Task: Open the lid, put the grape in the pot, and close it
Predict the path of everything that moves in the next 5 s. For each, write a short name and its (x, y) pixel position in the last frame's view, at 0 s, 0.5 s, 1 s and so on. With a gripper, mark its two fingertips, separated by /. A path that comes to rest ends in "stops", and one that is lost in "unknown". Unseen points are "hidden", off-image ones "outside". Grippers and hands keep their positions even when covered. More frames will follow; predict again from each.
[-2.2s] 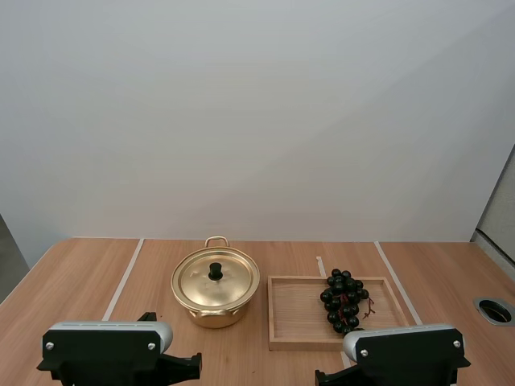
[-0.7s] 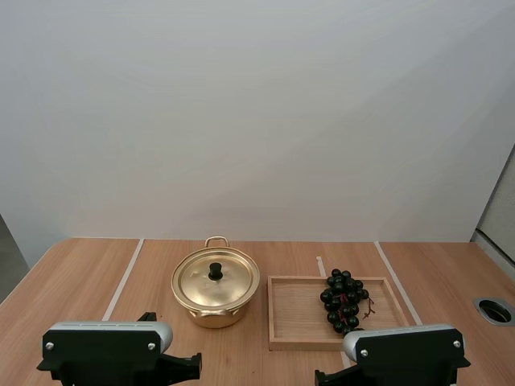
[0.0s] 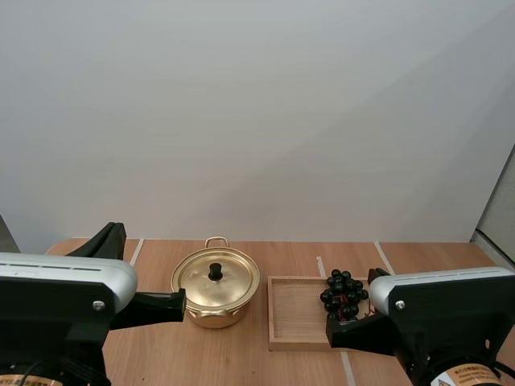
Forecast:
gold pot lid with black knob: (216, 278) (216, 278) (216, 278) (216, 278) (215, 278) (213, 273) (211, 254) (205, 225) (198, 196) (194, 167) (187, 114)
bunch of dark grapes: (344, 303) (344, 303) (344, 303) (344, 303) (344, 303) (344, 303) (344, 303) (343, 304) (341, 304) (339, 305) (309, 284)
left gripper: (117, 226)/(182, 304) (140, 236)/(190, 296) (191, 250)/(209, 275) (213, 268)/(230, 271) (213, 271)/(231, 269) (212, 266)/(226, 264) (210, 247)/(224, 249) (207, 216)/(222, 229) (203, 185)/(219, 209) (201, 154)/(218, 186) (194, 98)/(213, 139)
right gripper: (376, 272)/(331, 330) (368, 265)/(329, 312) (340, 262)/(324, 294) (337, 267)/(323, 298) (337, 268)/(322, 299) (333, 270)/(318, 298) (330, 273)/(313, 292) (334, 277)/(314, 285) (339, 281)/(314, 279) (339, 282)/(314, 271) (310, 257)/(286, 245)

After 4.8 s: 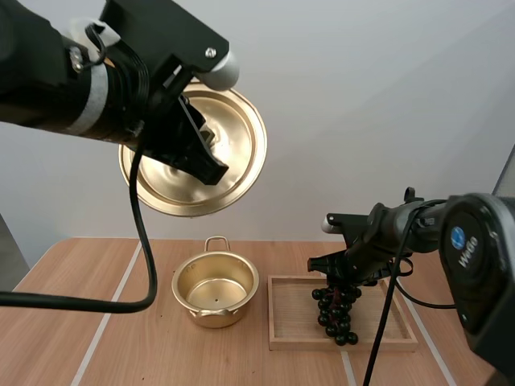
gold pot lid with black knob: (193, 149) (179, 61) (153, 15) (149, 14) (145, 14) (142, 13) (142, 13) (140, 13) stops
bunch of dark grapes: (336, 306) (268, 251) (213, 265) (213, 270) (213, 276) (213, 281) (212, 282) (211, 283) (209, 283) (207, 280) (211, 287)
left gripper: (200, 135)/(218, 170) (185, 42)/(205, 92) (167, 0)/(189, 44) (164, 0)/(187, 45) (160, 0)/(184, 47) (158, 0)/(182, 47) stops
right gripper: (336, 280)/(312, 266) (271, 222)/(248, 214) (212, 234)/(188, 229) (213, 232)/(186, 229) (215, 230)/(185, 228) (214, 233)/(183, 232) (206, 257)/(179, 257) (205, 259)/(180, 259) (205, 262)/(182, 262) (202, 259)/(180, 258) (217, 286)/(198, 281)

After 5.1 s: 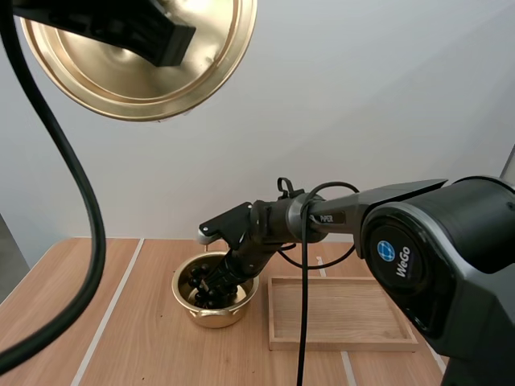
gold pot lid with black knob: (138, 14) (138, 14) (138, 14) (138, 14) (140, 20) (151, 48) (162, 75) (177, 119) (207, 230) (213, 267) (217, 276)
left gripper: (155, 0)/(179, 45) (155, 0)/(179, 45) (155, 0)/(179, 45) (155, 0)/(179, 45) (156, 6)/(181, 48) (162, 35)/(187, 66) (167, 65)/(192, 83) (177, 111)/(201, 118) (205, 222)/(222, 223) (212, 261)/(226, 260) (216, 271)/(229, 272)
right gripper: (220, 293)/(203, 287) (223, 289)/(204, 283) (215, 249)/(199, 257) (218, 254)/(196, 254) (222, 271)/(202, 273) (260, 252)/(238, 266) (298, 233)/(274, 260) (333, 219)/(308, 258) (359, 227)/(334, 274) (364, 228)/(339, 277) (364, 228)/(339, 277)

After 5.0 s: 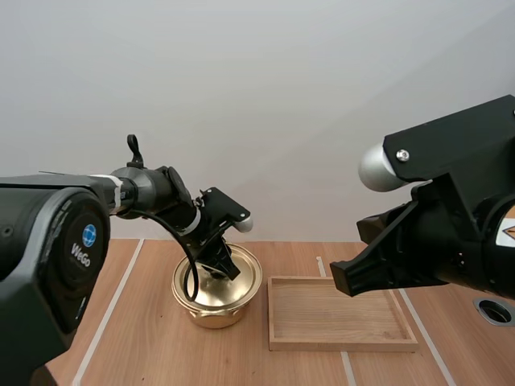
left gripper: (216, 271)/(229, 272) (216, 272)/(229, 273) (210, 242)/(222, 271) (204, 212)/(214, 269) (165, 229)/(201, 315) (138, 209)/(193, 301) (134, 241)/(188, 322) (150, 284)/(199, 351) (157, 312)/(202, 371) stops
right gripper: (364, 228)/(339, 277) (364, 228)/(339, 277) (365, 229)/(341, 280) (367, 230)/(343, 282) (395, 219)/(377, 300) (382, 247)/(342, 321) (377, 271)/(334, 339) (370, 301)/(327, 356) (360, 328)/(319, 376) stops

